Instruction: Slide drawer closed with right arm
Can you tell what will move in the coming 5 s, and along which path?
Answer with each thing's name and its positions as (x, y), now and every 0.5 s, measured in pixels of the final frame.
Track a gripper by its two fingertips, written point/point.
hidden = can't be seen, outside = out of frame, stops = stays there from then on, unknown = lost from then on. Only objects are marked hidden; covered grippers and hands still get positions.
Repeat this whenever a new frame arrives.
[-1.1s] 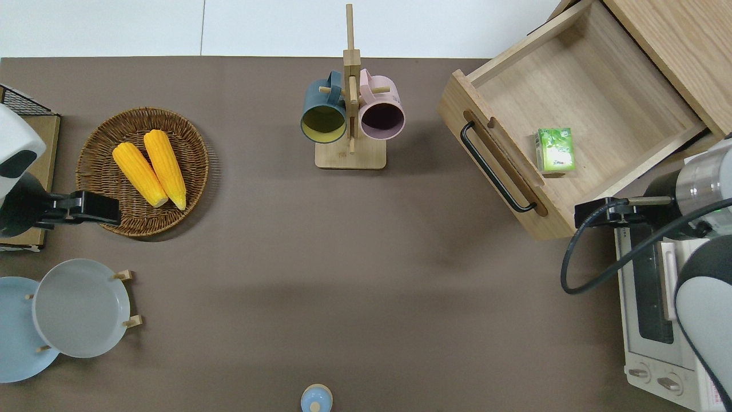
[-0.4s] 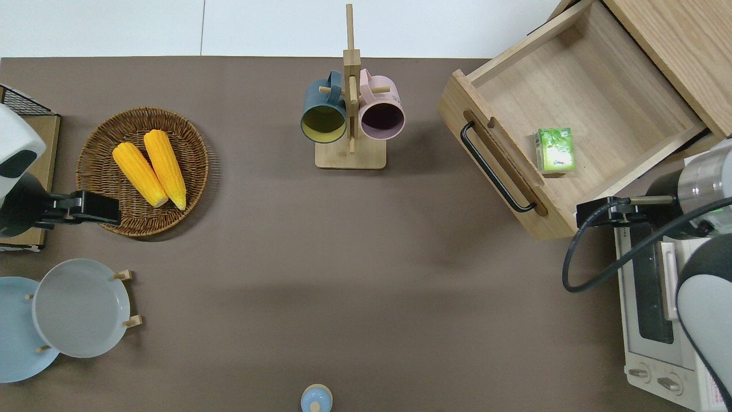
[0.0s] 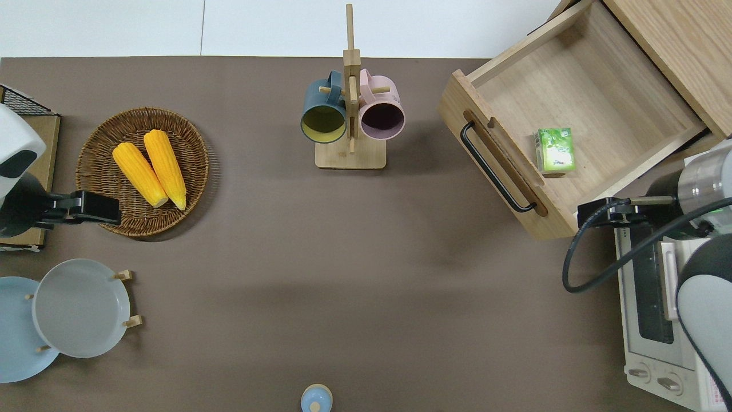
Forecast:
wooden drawer with black handle: (570, 120) (570, 120) (570, 120) (570, 120) (570, 120) (570, 120) (570, 120) (571, 119) (577, 114) (601, 97) (624, 82)
small green carton: (556, 150) (556, 150) (556, 150) (556, 150) (556, 150) (556, 150) (556, 150) (557, 149) (563, 144) (588, 127) (611, 112)
robot's right gripper: (640, 221)/(583, 221) (616, 228)/(606, 228) (609, 239)/(609, 239) (568, 250)/(567, 250) (504, 256)/(504, 256) (489, 249)/(488, 249) (480, 243)/(480, 243) (495, 232)/(495, 232) (521, 216)/(520, 216) (563, 192)/(562, 192) (589, 177)/(589, 176)

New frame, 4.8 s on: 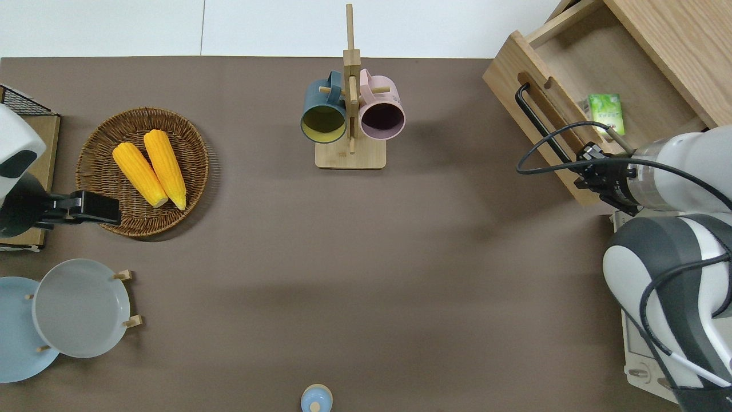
wooden drawer with black handle: (618, 86) (633, 76) (657, 59) (672, 49) (680, 44) stops
small green carton: (605, 116) (620, 105) (644, 89) hidden hidden hidden hidden hidden hidden hidden hidden
robot's right gripper: (582, 181)/(582, 181) (600, 169)/(600, 169) (625, 153)/(624, 153) (647, 140)/(646, 140) (652, 137)/(652, 136) (655, 135)/(655, 135) (640, 142)/(639, 142) (617, 171)/(616, 171) (642, 188)/(616, 189) (664, 188)/(606, 194) (650, 187)/(592, 197)

